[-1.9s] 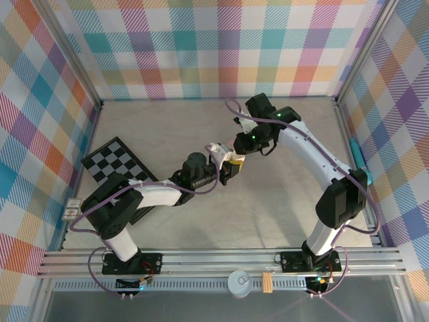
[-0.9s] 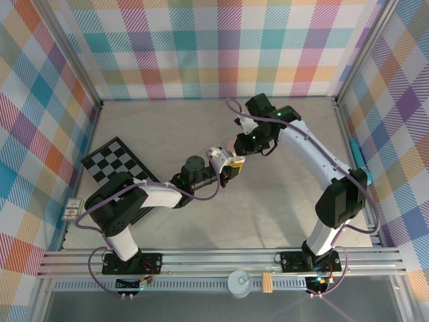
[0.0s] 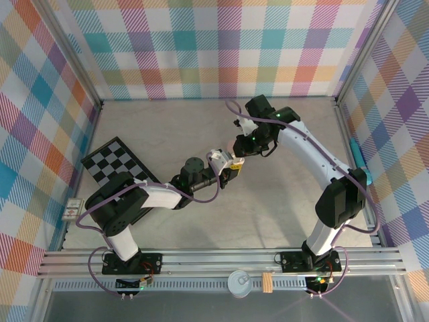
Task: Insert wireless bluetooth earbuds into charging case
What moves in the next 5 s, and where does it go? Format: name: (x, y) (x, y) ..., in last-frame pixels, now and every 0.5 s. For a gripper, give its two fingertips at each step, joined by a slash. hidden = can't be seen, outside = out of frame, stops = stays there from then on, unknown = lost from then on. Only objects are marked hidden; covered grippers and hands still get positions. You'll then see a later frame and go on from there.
white round charging case: (237, 159) (236, 160) (236, 160) (235, 159) (233, 158) (223, 157) (198, 155) (183, 156) (181, 161) stops
white earbud: (235, 159) (235, 160) (235, 160) (235, 160) hidden hidden hidden (182, 156) (180, 161) stops
robot's left gripper: (240, 161)/(242, 164) (239, 163)/(241, 166) (239, 163)/(241, 166) (239, 159)/(242, 162) (239, 158)/(241, 161) (229, 157)/(232, 161) (197, 153)/(200, 156) (183, 159)/(186, 161) (182, 163)/(185, 166) stops
robot's right gripper: (238, 153)/(242, 152) (237, 155)/(241, 154) (236, 155)/(241, 154) (236, 154)/(247, 150) (241, 153)/(251, 150) (240, 146)/(254, 142) (230, 148)/(243, 148) (208, 156)/(218, 155) (200, 164)/(209, 161) (199, 164)/(206, 162) (201, 165)/(205, 164)

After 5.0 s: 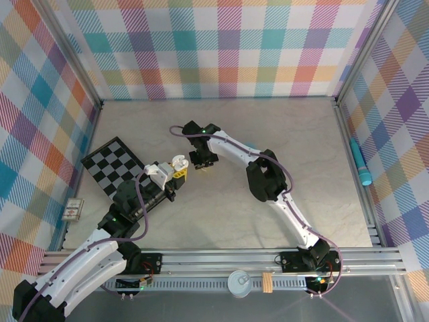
white round charging case: (180, 163) (182, 164) (194, 166) (196, 164) (197, 164) (197, 164) (198, 165) (198, 165) (204, 167) (212, 162) (220, 157)
white earbud: (203, 169) (215, 178) (247, 199) (250, 200) (250, 200) (250, 200) (250, 200) (250, 201) (248, 192) (239, 168) (231, 157)
white earbud: (179, 163) (182, 164) (193, 166) (195, 164) (196, 164) (196, 164) (197, 165) (198, 165) (203, 167) (212, 162) (219, 157)
robot's left gripper: (181, 165)/(185, 168) (184, 166)/(187, 170) (195, 168)/(198, 171) (197, 167)/(200, 170) (199, 167)/(201, 170) (199, 166)/(201, 170) (200, 167)/(202, 171) (200, 167)/(202, 171) (205, 169)/(207, 173) (213, 166)/(215, 169) (223, 159)/(225, 162)
robot's right gripper: (201, 165)/(205, 164) (213, 173)/(217, 172) (245, 194)/(250, 193) (245, 193)/(255, 190) (246, 196)/(254, 193) (249, 200)/(255, 197) (249, 200)/(255, 197) (250, 199)/(253, 197) (248, 188)/(251, 188) (239, 164)/(242, 164) (230, 153)/(233, 153)

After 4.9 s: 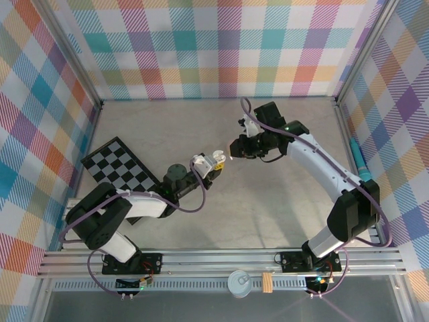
white round charging case: (219, 157) (223, 156) (225, 154) (225, 153) (225, 152) (225, 150) (225, 149) (225, 149) (225, 151) (225, 155) (226, 158)
white earbud: (219, 157) (222, 156) (225, 154) (225, 153) (225, 152) (225, 150) (224, 149) (224, 149) (224, 151) (225, 155) (225, 158)
robot's left gripper: (220, 159)/(223, 162) (227, 158)/(230, 161) (227, 157)/(230, 160) (227, 157)/(230, 160) (227, 154)/(230, 157) (226, 151)/(229, 154) (227, 151)/(230, 154) (226, 152)/(229, 155) (226, 153)/(229, 156) (227, 158)/(229, 161) (227, 160)/(229, 164)
robot's right gripper: (232, 152)/(234, 152) (226, 151)/(229, 151) (227, 151)/(230, 151) (228, 152)/(231, 152) (228, 150)/(235, 151) (237, 146)/(247, 148) (234, 150)/(243, 152) (233, 151)/(243, 153) (231, 158)/(241, 159) (229, 143)/(244, 144) (223, 146)/(241, 148)

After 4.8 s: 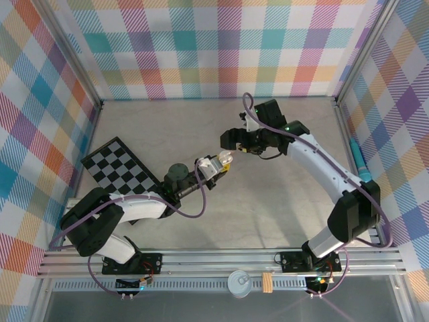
white round charging case: (226, 158) (225, 158) (225, 158) (225, 159) (224, 161) (223, 172) (224, 179) (224, 180) (222, 174) (218, 164) (213, 161)
robot's left gripper: (227, 159)/(229, 163) (227, 160)/(229, 164) (225, 159)/(228, 163) (225, 160)/(227, 163) (225, 161)/(227, 165) (224, 167)/(226, 171) (224, 181)/(225, 185) (224, 180)/(225, 185) (219, 174)/(222, 187) (195, 171)/(206, 187) (186, 169)/(200, 184)
robot's right gripper: (223, 143)/(240, 145) (224, 150)/(242, 152) (228, 155)/(246, 156) (222, 147)/(239, 149) (228, 158)/(246, 159) (238, 174)/(250, 156) (230, 181)/(229, 162) (225, 183)/(224, 174) (224, 176)/(224, 172) (218, 162)/(221, 160) (209, 156)/(212, 156)

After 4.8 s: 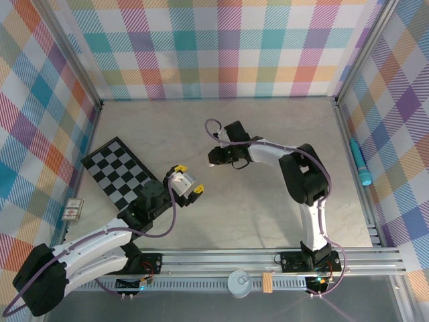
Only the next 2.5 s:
robot's left gripper: (187, 168)/(201, 183) (183, 166)/(201, 184) (153, 155)/(176, 165) (142, 160)/(165, 164) (140, 159)/(162, 160) (138, 156)/(160, 156)
robot's right gripper: (211, 158)/(213, 158) (211, 155)/(222, 155) (253, 142)/(275, 140) (292, 155)/(316, 157) (286, 156)/(309, 157) (287, 155)/(309, 156)

